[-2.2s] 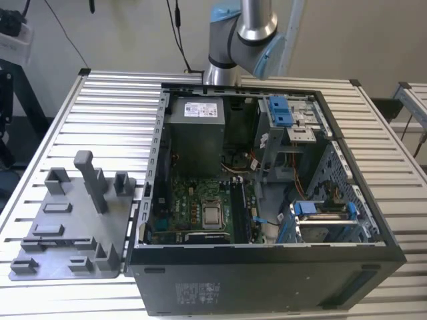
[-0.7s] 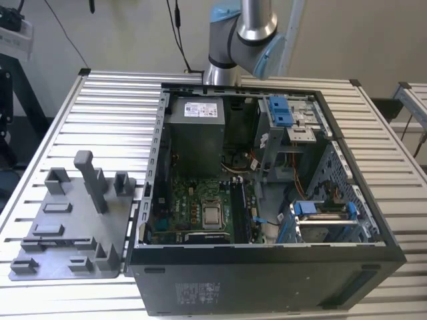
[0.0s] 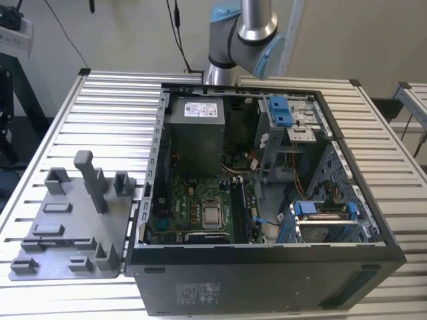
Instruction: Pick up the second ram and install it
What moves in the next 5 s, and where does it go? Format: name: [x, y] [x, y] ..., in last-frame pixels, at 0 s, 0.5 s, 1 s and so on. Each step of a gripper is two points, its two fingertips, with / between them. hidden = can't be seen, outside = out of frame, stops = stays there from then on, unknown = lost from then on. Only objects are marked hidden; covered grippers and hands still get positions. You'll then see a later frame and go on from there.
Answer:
black two-finger gripper: [17, 159]/[13, 165] [18, 158]/[14, 163] [19, 157]/[15, 163] [19, 157]/[14, 163] [19, 156]/[14, 164] [19, 155]/[13, 164] [20, 152]/[10, 168] [21, 150]/[8, 171] stops

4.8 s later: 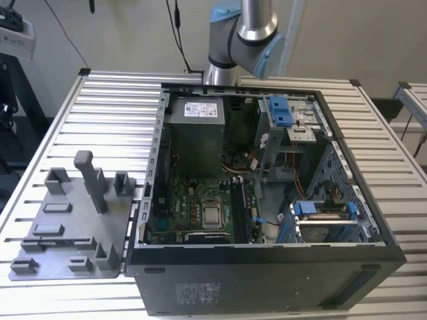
black two-finger gripper: [22, 151]/[9, 173] [23, 153]/[11, 175] [25, 156]/[13, 178] [27, 159]/[15, 181] [28, 161]/[17, 182] [29, 162]/[18, 184] [30, 164]/[19, 185] [32, 167]/[21, 188] [34, 171]/[23, 192] [36, 173]/[26, 194] [38, 176]/[28, 197]

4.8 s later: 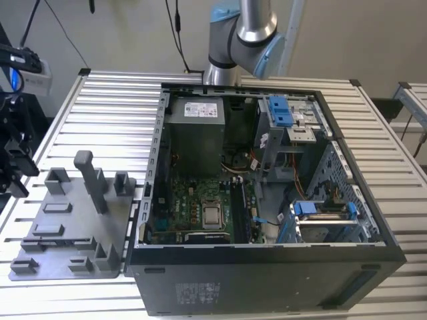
black two-finger gripper: [37, 175]/[27, 196] [39, 177]/[29, 199] [41, 180]/[31, 202] [42, 183]/[32, 204] [44, 186]/[34, 207] [45, 188]/[36, 210] [47, 191]/[37, 212] [48, 193]/[39, 215] [49, 195]/[40, 217] stops

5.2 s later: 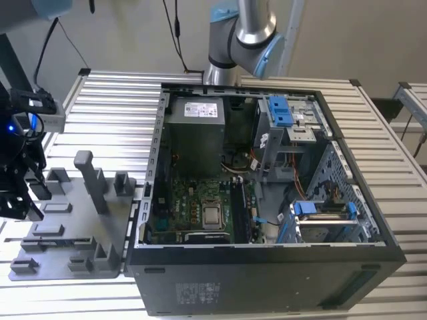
black two-finger gripper: [50, 199]/[42, 219] [50, 200]/[43, 220] [51, 201]/[43, 221] [51, 202]/[44, 222] [52, 203]/[45, 224] [52, 205]/[45, 226] [53, 207]/[46, 227] [53, 209]/[47, 229] [54, 211]/[48, 231] [56, 213]/[49, 233] [57, 215]/[50, 235]

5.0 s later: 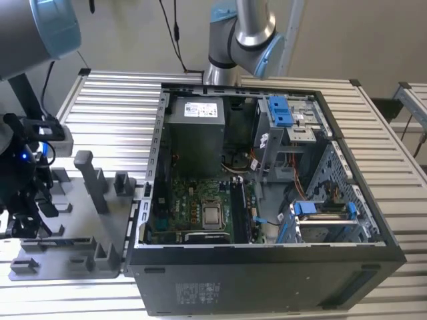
black two-finger gripper: [57, 215]/[50, 235] [57, 217]/[51, 237] [58, 219]/[52, 239] [59, 222]/[54, 242] [60, 225]/[55, 244] [61, 226]/[55, 246] [61, 228]/[56, 247] [62, 230]/[56, 249] [63, 232]/[57, 250] stops

